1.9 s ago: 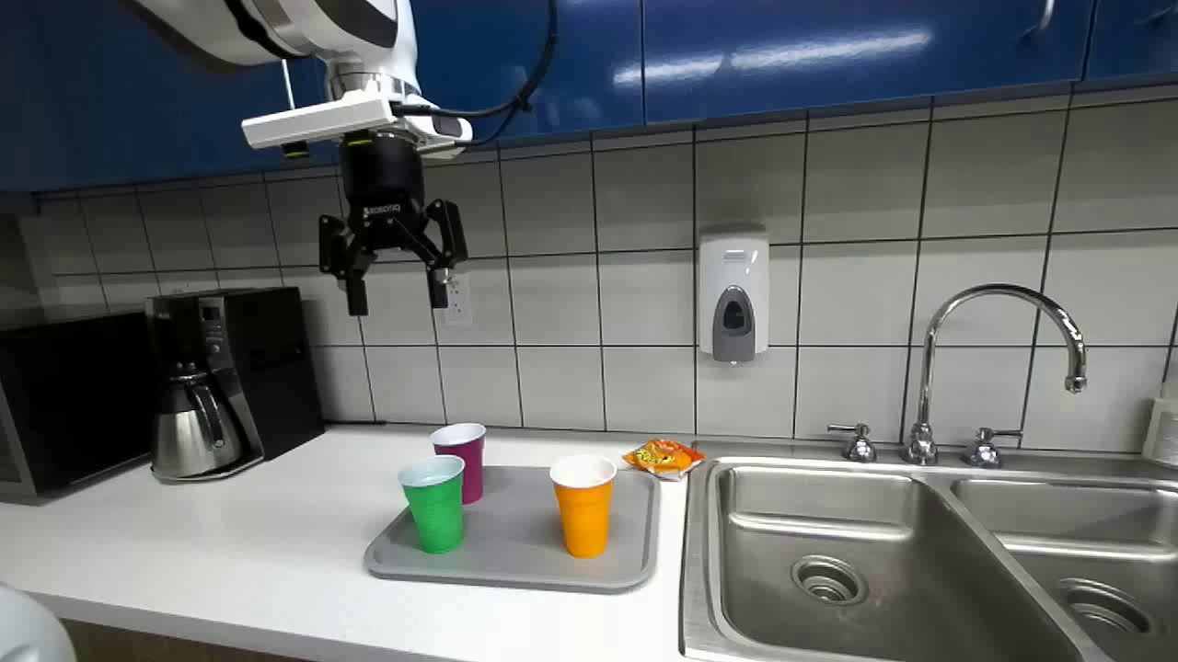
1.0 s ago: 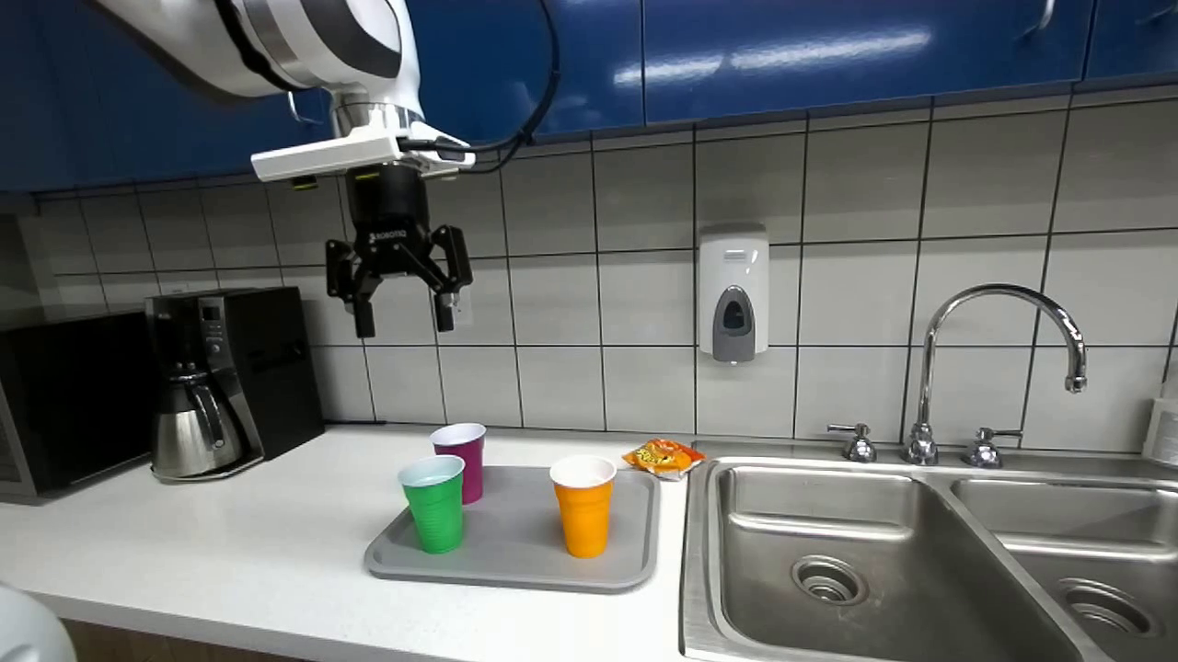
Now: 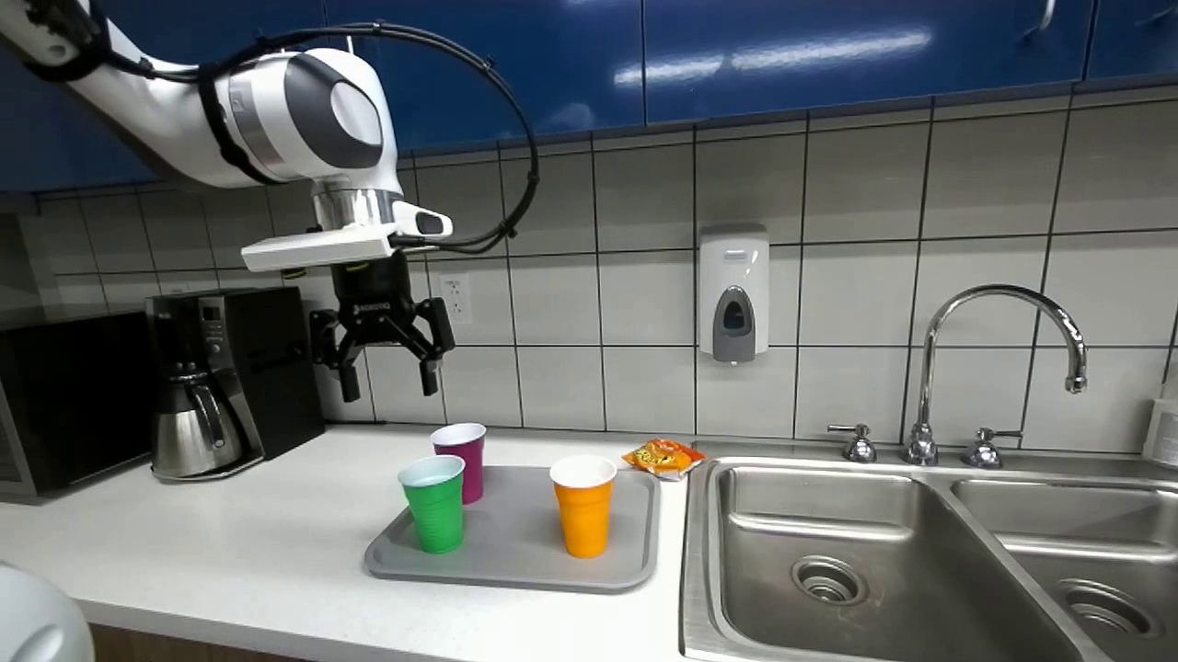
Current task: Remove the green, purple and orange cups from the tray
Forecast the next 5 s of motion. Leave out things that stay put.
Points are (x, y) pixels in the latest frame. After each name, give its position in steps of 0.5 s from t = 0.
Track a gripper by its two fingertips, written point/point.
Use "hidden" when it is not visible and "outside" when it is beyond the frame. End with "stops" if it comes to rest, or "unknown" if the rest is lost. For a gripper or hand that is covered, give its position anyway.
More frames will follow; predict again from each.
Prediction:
green cup: (434, 502) (434, 502) (434, 502) (434, 502) (434, 502) (434, 502) (434, 502) (435, 502) (431, 494) (418, 474) (398, 456)
gripper: (431, 393)/(357, 401) (430, 412)/(359, 420) (440, 434)/(373, 441) (444, 447)/(380, 454) (446, 454)/(384, 460) (439, 466)/(378, 471) (437, 484)/(376, 489) (427, 491)/(391, 493) (412, 488)/(409, 488) (406, 472)/(403, 472) (376, 443)/(373, 444)

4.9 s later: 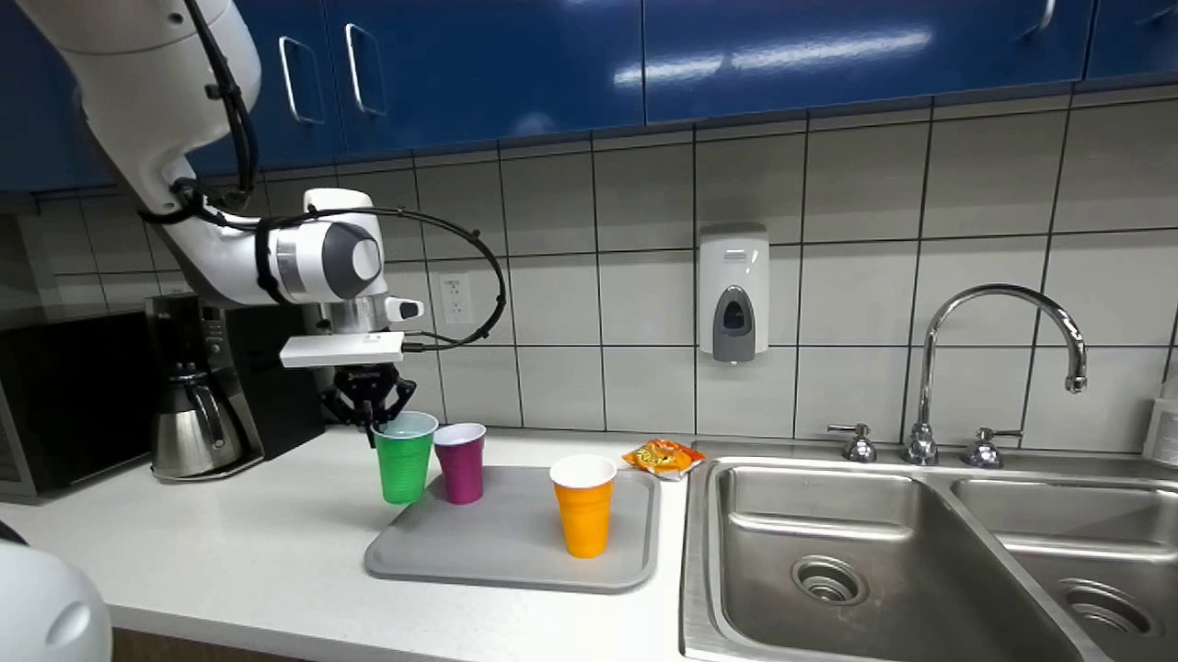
green cup: (403, 456) (364, 460) (328, 487) (317, 504) (307, 520) stops
gripper: (381, 445)/(378, 446) (339, 447)/(337, 448) (303, 473)/(300, 474) (290, 500)/(287, 500) (297, 504)/(273, 508) (315, 493)/(250, 504) (312, 475)/(241, 487) (314, 449)/(244, 461) (346, 432)/(280, 446) (395, 422)/(335, 439) (426, 428)/(369, 445)

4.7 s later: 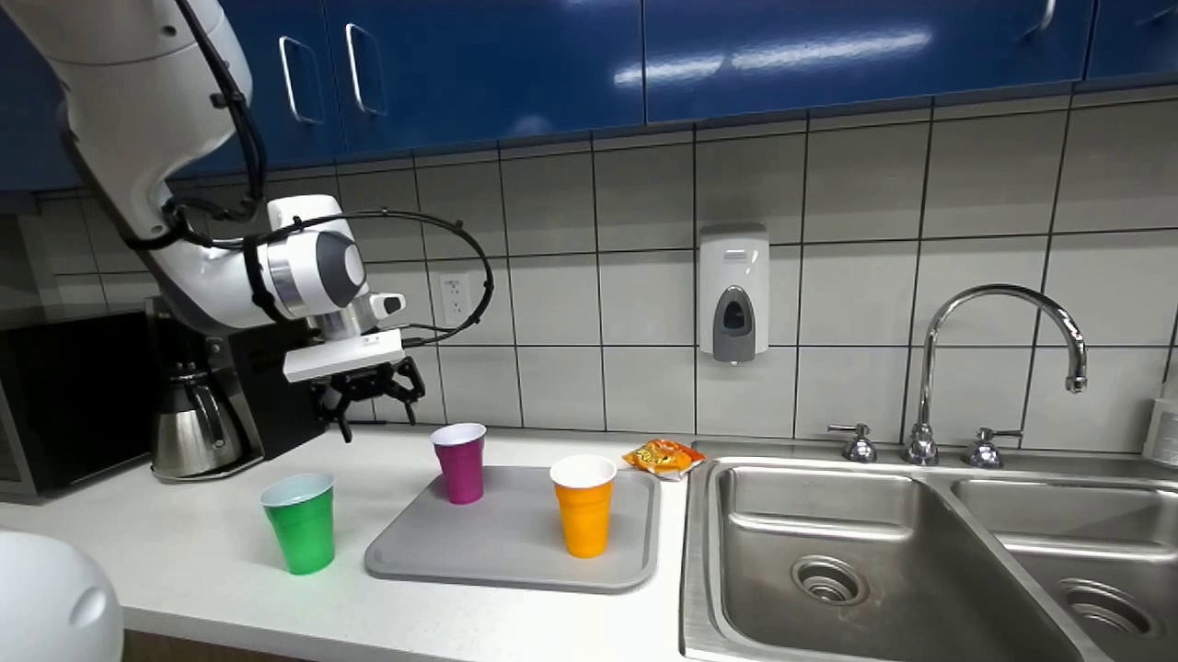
purple cup: (460, 462) (460, 462) (460, 462) (460, 462) (459, 461) (454, 455) (448, 450) (440, 443) (417, 438) (392, 440) (381, 447)
gripper: (411, 422)/(353, 439) (435, 432)/(379, 449) (445, 429)/(392, 448) (457, 440)/(405, 458) (454, 452)/(418, 464) (442, 460)/(436, 462) (437, 457)/(435, 457) (419, 439)/(418, 439) (397, 434)/(396, 435) (368, 436)/(366, 436) (358, 444)/(356, 444)

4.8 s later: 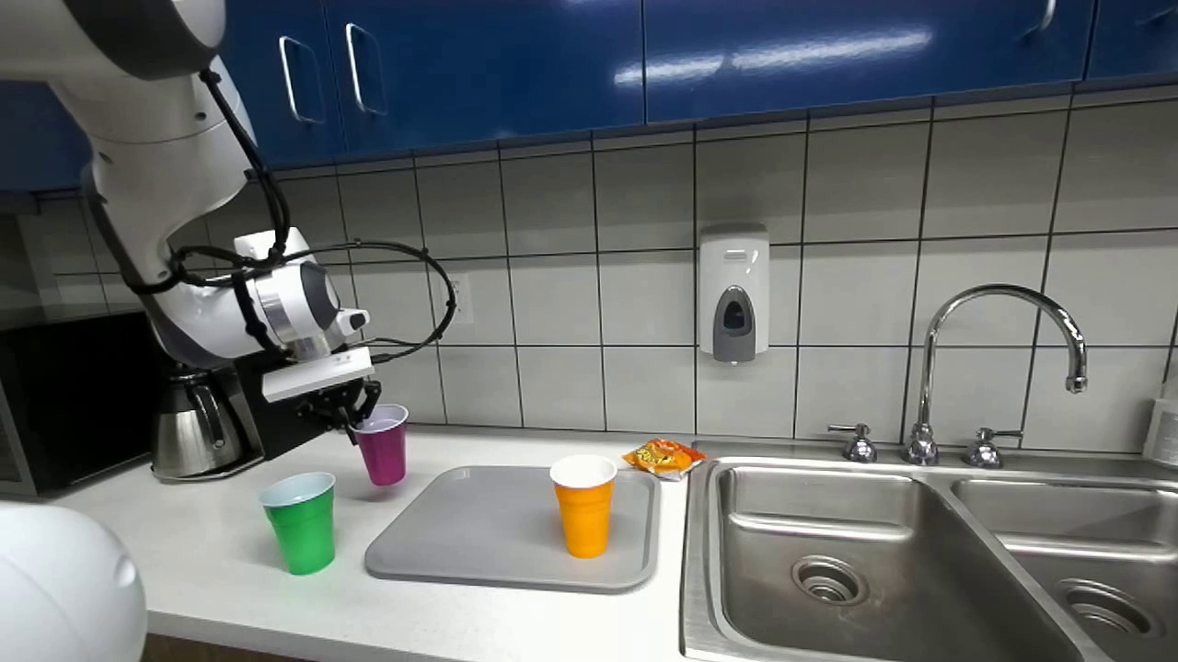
purple cup: (381, 443) (381, 452) (381, 460) stops
gripper: (359, 440)/(358, 440) (358, 450)/(357, 451) (358, 457)/(357, 457) (368, 457)/(348, 464) (379, 443)/(329, 461) (377, 428)/(324, 448) (378, 405)/(324, 424) (397, 397)/(344, 415) (430, 394)/(378, 414) (466, 390)/(413, 410) (491, 381)/(437, 400)

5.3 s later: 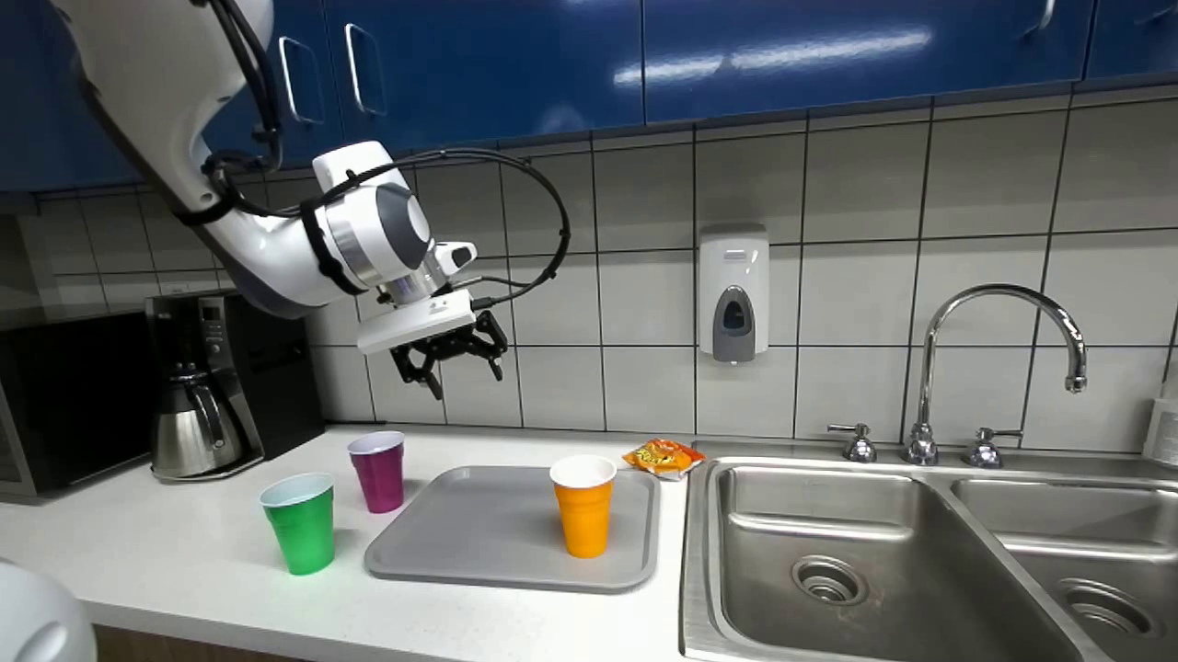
gripper: (497, 377)/(442, 396) (500, 377)/(444, 397) (499, 378)/(444, 397) (509, 381)/(454, 400) (541, 383)/(485, 401) (562, 395)/(505, 412) (573, 418)/(515, 433) (577, 442)/(518, 456) (579, 459)/(521, 472) (586, 468)/(529, 480) (578, 481)/(538, 487)

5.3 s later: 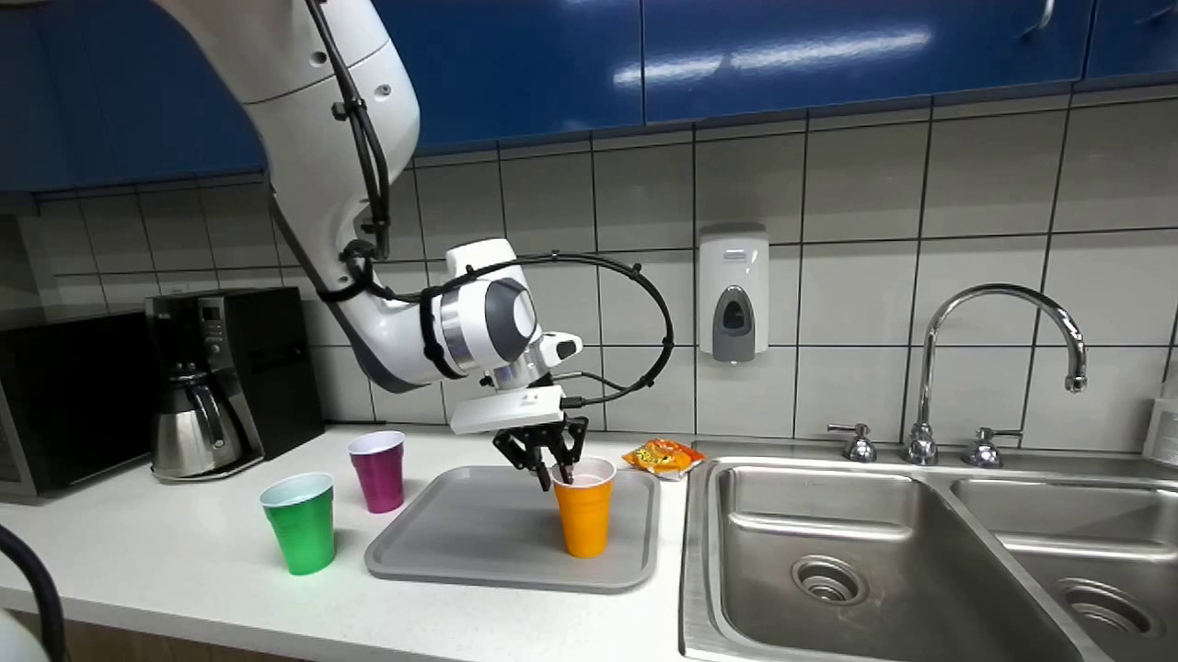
orange cup: (583, 504) (583, 500) (580, 465) (573, 443) (561, 443) (554, 458) (550, 477) (547, 496) (544, 517) (542, 534) (540, 550)
gripper: (570, 484)/(547, 488) (561, 484)/(558, 485) (557, 451)/(555, 452) (549, 428)/(546, 428) (536, 428)/(533, 428) (527, 440)/(524, 441) (522, 458)/(519, 458) (521, 476)/(518, 476) (518, 493)/(515, 493) (513, 517)/(510, 517) (511, 528)/(508, 528)

